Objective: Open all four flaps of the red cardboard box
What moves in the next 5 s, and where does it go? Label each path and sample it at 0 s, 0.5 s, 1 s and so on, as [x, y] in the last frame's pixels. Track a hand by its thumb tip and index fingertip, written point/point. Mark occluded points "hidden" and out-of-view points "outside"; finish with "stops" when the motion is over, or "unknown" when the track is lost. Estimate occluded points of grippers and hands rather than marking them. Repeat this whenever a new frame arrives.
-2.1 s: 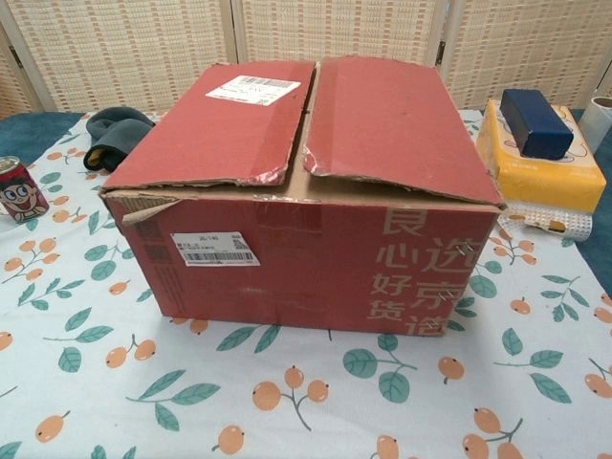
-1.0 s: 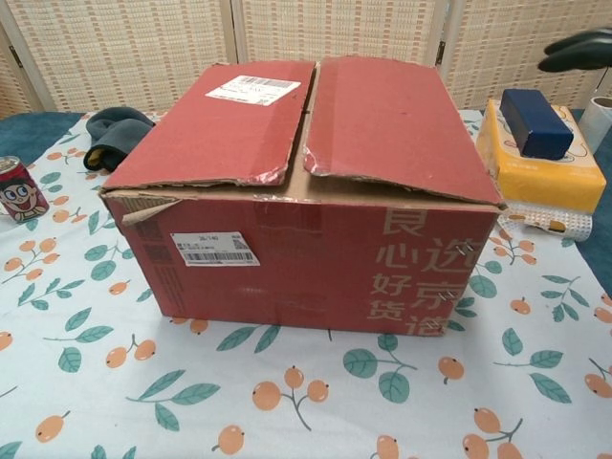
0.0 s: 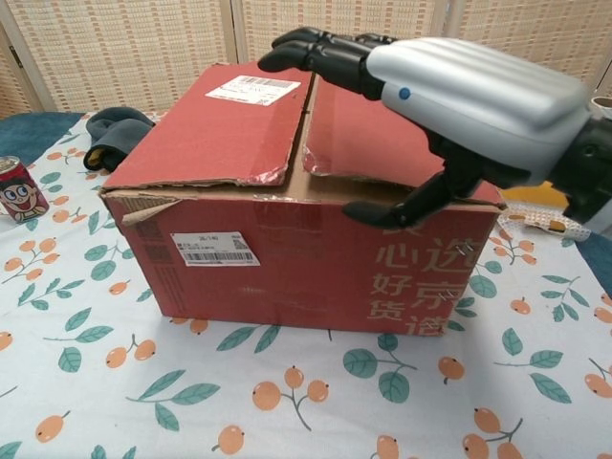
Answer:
left robot hand: outside outside outside outside outside outside outside [27, 217]/[88, 106] [162, 223]/[253, 124] [250, 214]/[341, 123] [287, 198]/[367, 105]
right robot hand: [346, 209]/[260, 65] [310, 202]/[227, 66] [300, 189]/[222, 56] [300, 155]/[227, 27] [342, 94]/[282, 0] outside outside outside outside outside outside

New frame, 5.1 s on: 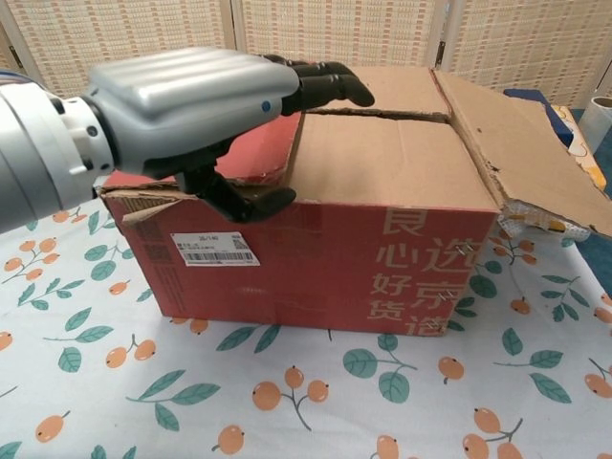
left robot hand: [293, 194]/[370, 101] [285, 187]/[355, 95] [274, 185]/[339, 95] [246, 160]/[306, 67] [220, 118]/[272, 30] [204, 74]/[249, 0] [135, 17]/[167, 0] [32, 10]/[53, 0] outside outside outside
right robot hand: outside outside outside outside outside outside outside outside outside [565, 117]/[570, 4] [436, 112]/[398, 6]

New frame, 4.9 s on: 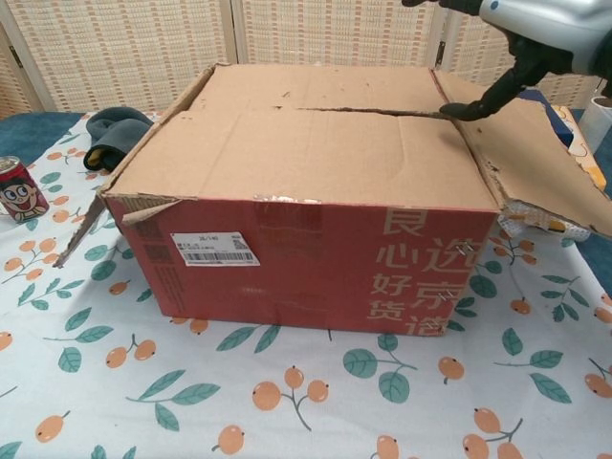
right robot hand: [442, 110]/[404, 2] [411, 118]/[378, 21] [402, 113]/[370, 41] [396, 75]/[365, 14] outside outside outside [368, 5]/[368, 0] [408, 39]/[398, 9] [393, 75]/[373, 36] [390, 85]/[360, 44]

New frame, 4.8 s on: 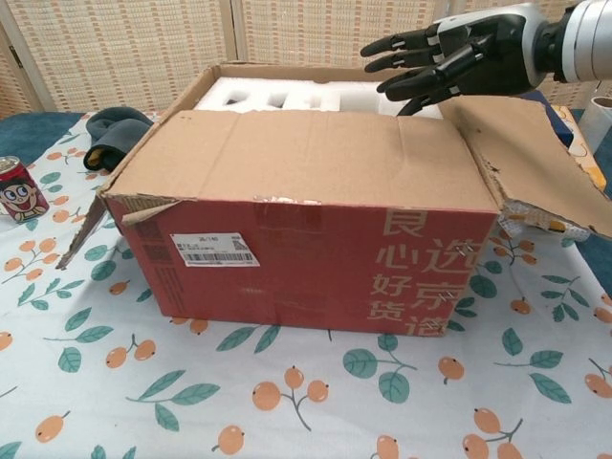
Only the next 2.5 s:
right robot hand: [388, 93]/[362, 53] [392, 73]/[357, 31] [400, 24]/[352, 0] outside [506, 45]/[473, 0] [554, 33]/[523, 2]

